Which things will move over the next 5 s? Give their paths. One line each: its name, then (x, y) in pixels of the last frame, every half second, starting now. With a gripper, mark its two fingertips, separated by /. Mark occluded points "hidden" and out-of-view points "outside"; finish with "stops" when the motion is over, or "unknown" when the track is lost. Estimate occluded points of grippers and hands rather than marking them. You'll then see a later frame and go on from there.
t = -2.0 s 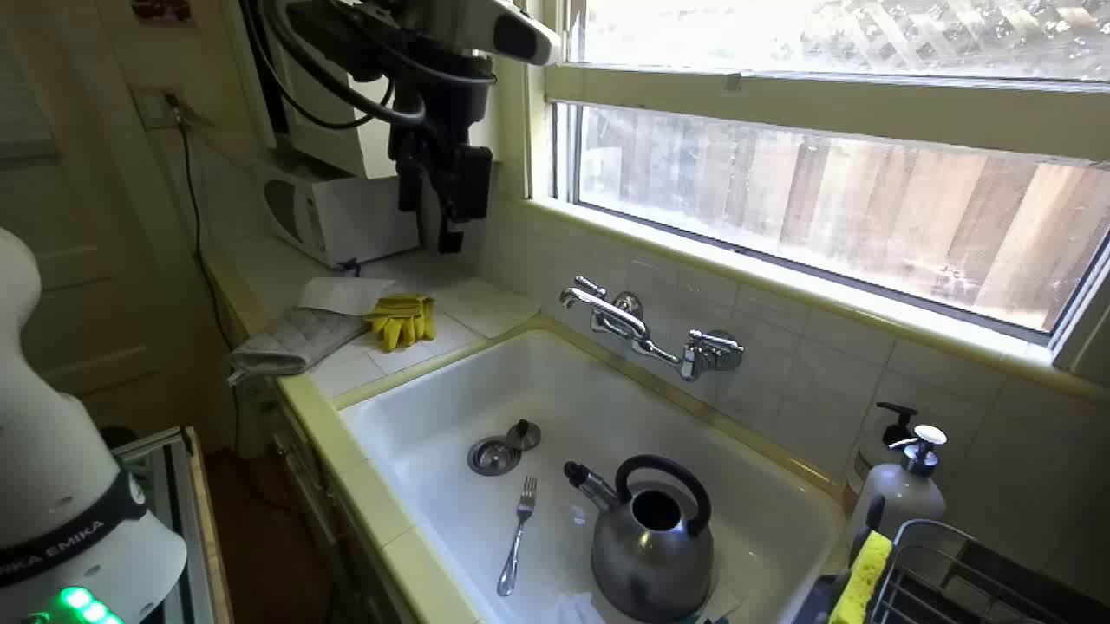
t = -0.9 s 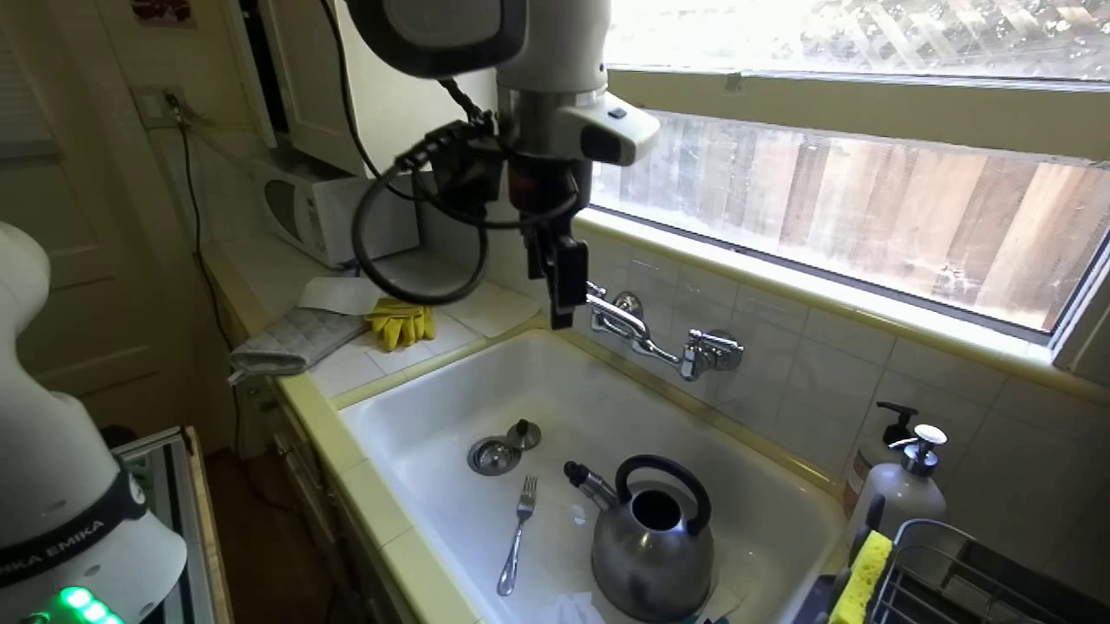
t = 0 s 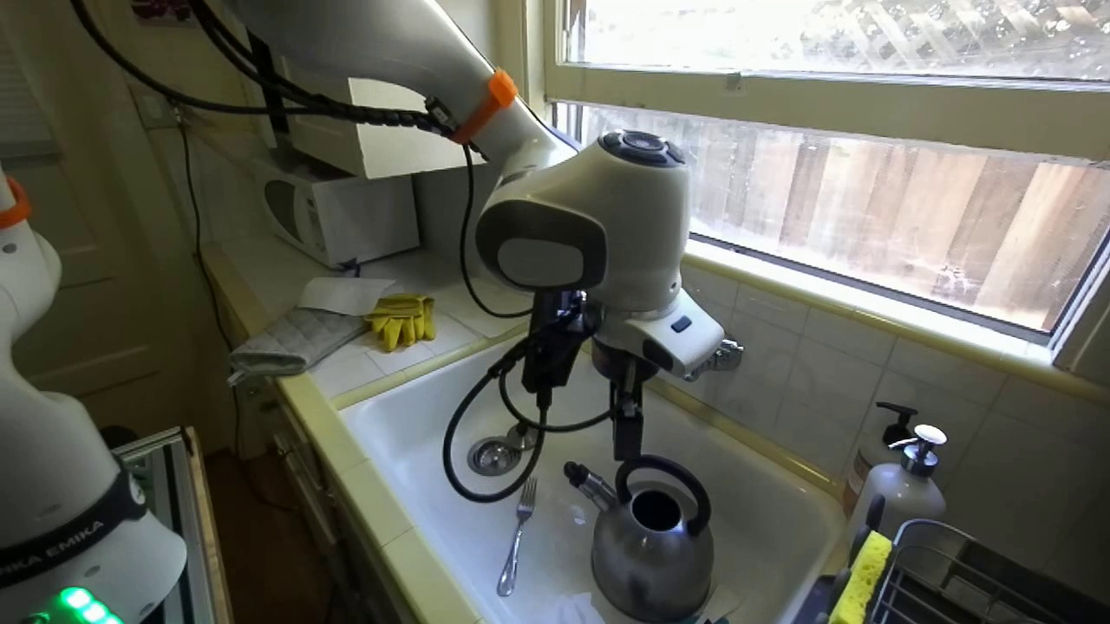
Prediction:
steel kettle with black handle: (650, 543) (650, 543) (650, 543) (650, 543) (650, 543) (648, 541) (637, 525) (626, 509) (617, 495) (612, 485) (612, 485)
black spout cap: (578, 475) (578, 475) (578, 475) (578, 475) (576, 481) (568, 520) (559, 515) (550, 511) (540, 510) (529, 517) (531, 516)
gripper: (622, 457)/(618, 400) (654, 474)/(653, 418) (652, 492)/(656, 439) (657, 499)/(660, 445) (656, 483)/(657, 458) (653, 477)/(653, 465) (646, 471)/(647, 460) (630, 454)/(634, 443) (614, 432)/(619, 423) (608, 426)/(618, 415) (604, 429)/(622, 392)

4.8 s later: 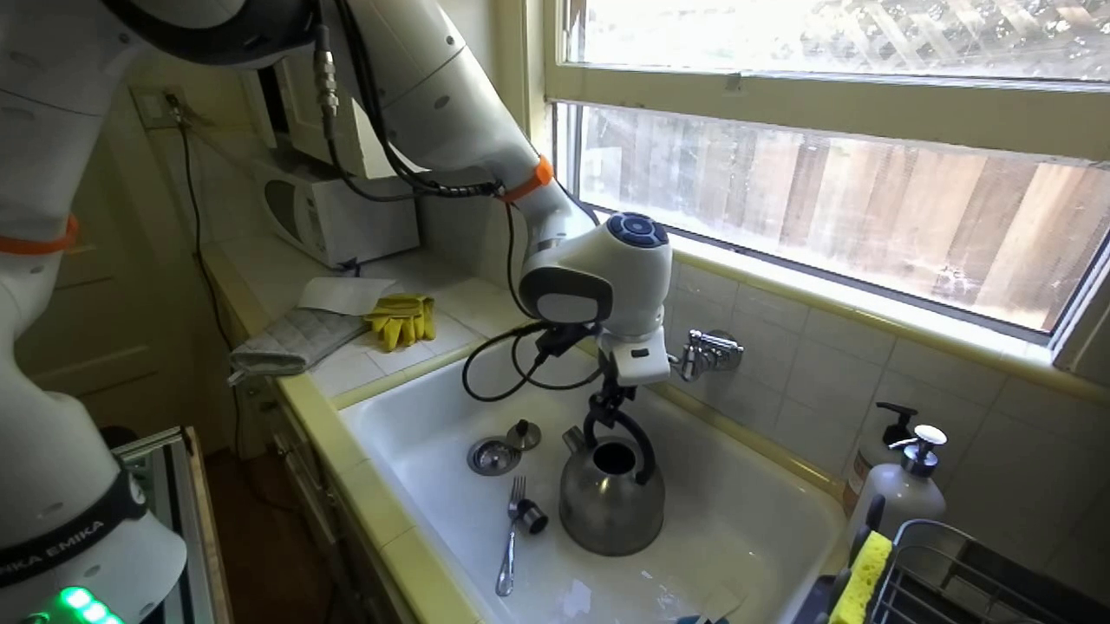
gripper: (609, 425)/(627, 401) (591, 436)/(599, 390) (548, 420)/(539, 375) (512, 401)/(489, 368) (515, 401)/(492, 368) (507, 406)/(481, 377) (515, 418)/(485, 397) (525, 425)/(497, 409) (531, 423)/(499, 407) (529, 427)/(501, 413) (527, 426)/(511, 417)

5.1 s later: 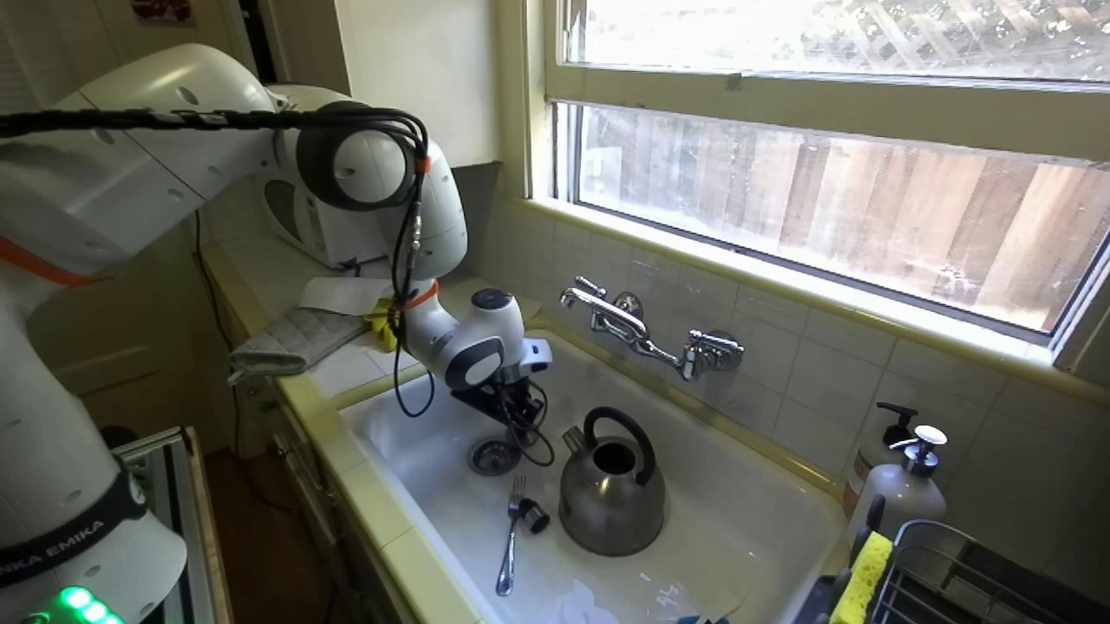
steel kettle lid with black knob: (524, 435) (522, 433) (516, 429) (512, 430) (512, 443) (521, 456) (545, 464) (566, 466) (585, 465) (602, 459) (612, 456)
gripper: (527, 425)/(512, 418) (526, 422)/(520, 418) (526, 415)/(519, 412) (514, 420)/(507, 415) (510, 429)/(504, 424) (525, 448)/(519, 441) (549, 458)/(544, 450) (575, 462)/(570, 453) (591, 459)/(586, 451) (604, 454)/(599, 446) (606, 451)/(601, 443)

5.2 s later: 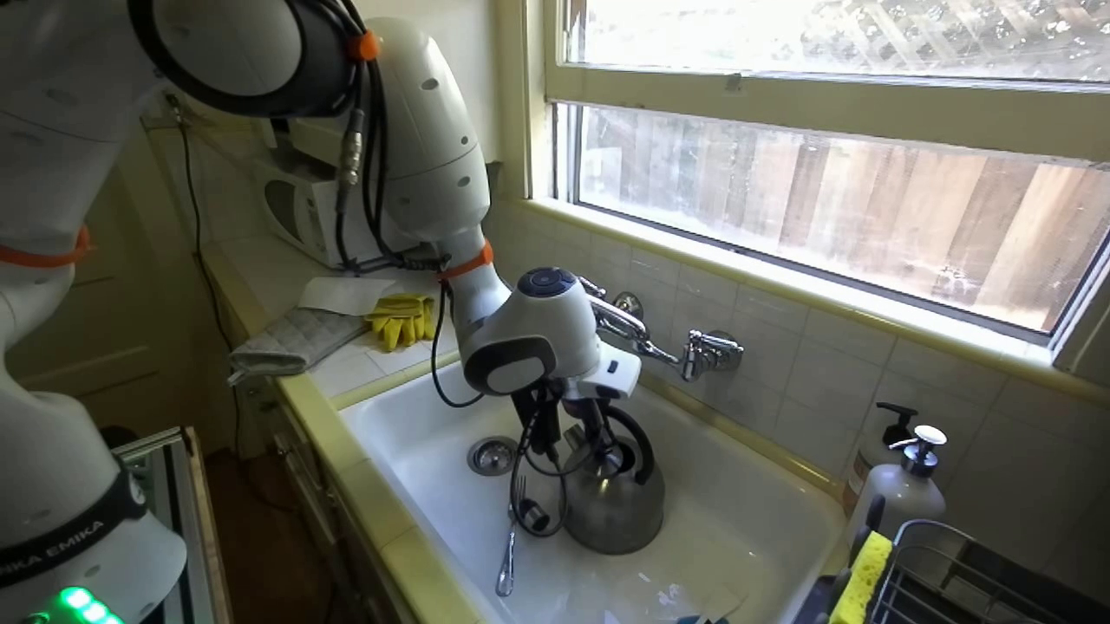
steel kettle lid with black knob: (612, 456) (567, 502) (568, 546) (571, 558) (571, 558) (571, 560) (571, 560) (571, 561) (590, 560) stops
black spout cap: (532, 515) (525, 516) (530, 539) (538, 552) stops
gripper: (606, 451)/(601, 443) (609, 463)/(595, 440) (608, 468)/(587, 431) (594, 466)/(571, 429) (560, 468)/(537, 429) (523, 515)/(500, 470) (531, 538)/(505, 495) (533, 554)/(508, 513) (576, 547)/(550, 507) (583, 546)/(559, 506) (580, 543)/(550, 502)

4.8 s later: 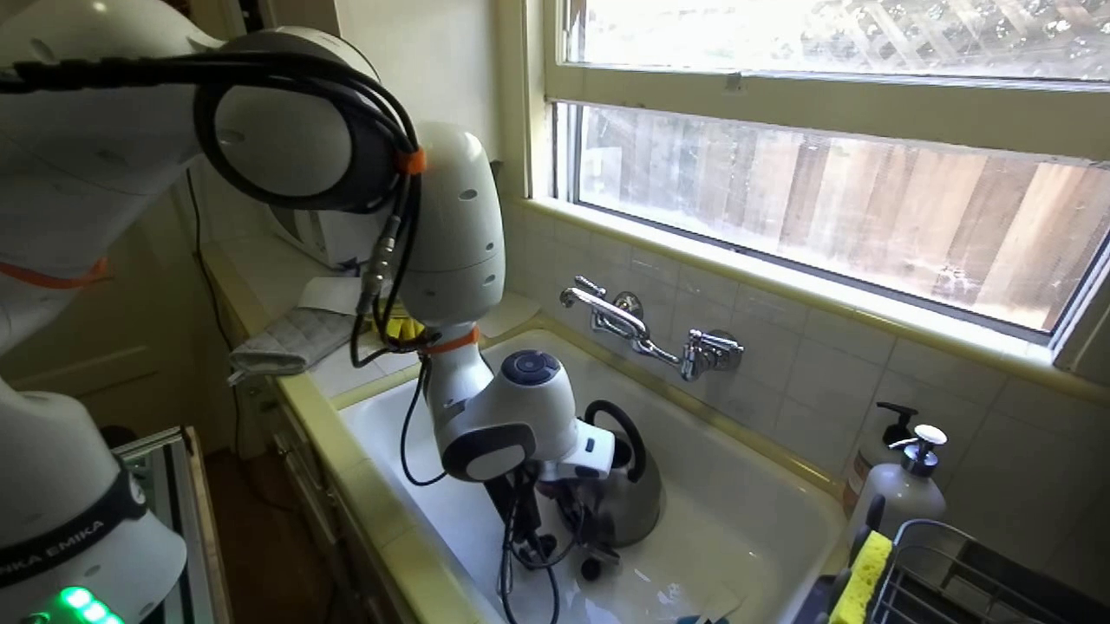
steel kettle lid with black knob: (597, 560) (597, 560) (597, 560) (597, 560) (597, 560) (597, 560) (597, 560) (599, 559) (595, 553) (582, 539) (565, 512)
gripper: (582, 538)/(555, 497) (577, 565)/(543, 523) (583, 578)/(545, 537) (588, 580)/(549, 540) (592, 589)/(549, 553) (603, 582)/(562, 556) (598, 579)/(573, 563) (602, 574)/(582, 562) (602, 571)/(585, 561) (583, 557)/(565, 547) (561, 535)/(542, 526)

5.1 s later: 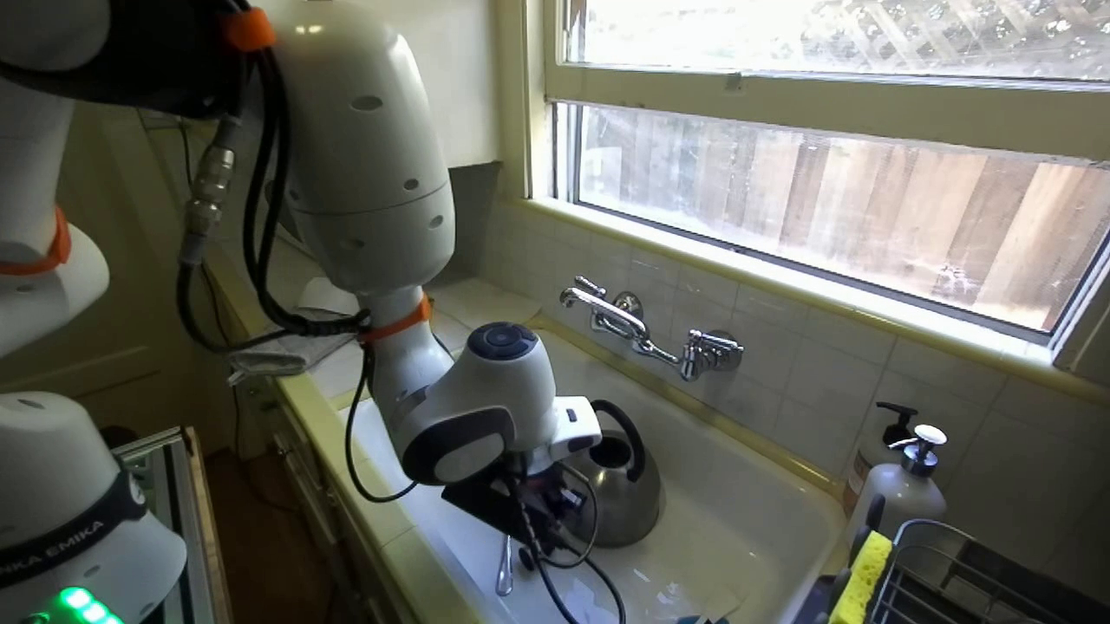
steel kettle lid with black knob: (560, 503) (575, 467) (586, 440) (580, 452) (583, 453) (589, 453) (601, 447) stops
gripper: (557, 525)/(538, 516) (552, 500)/(531, 492) (573, 482)/(552, 476) (560, 494)/(540, 489) (572, 490)/(554, 484) (586, 480)/(569, 472) (596, 472)/(580, 464) (599, 473)/(583, 464) (603, 473)/(581, 462) (613, 474)/(573, 452) (606, 487)/(565, 464)

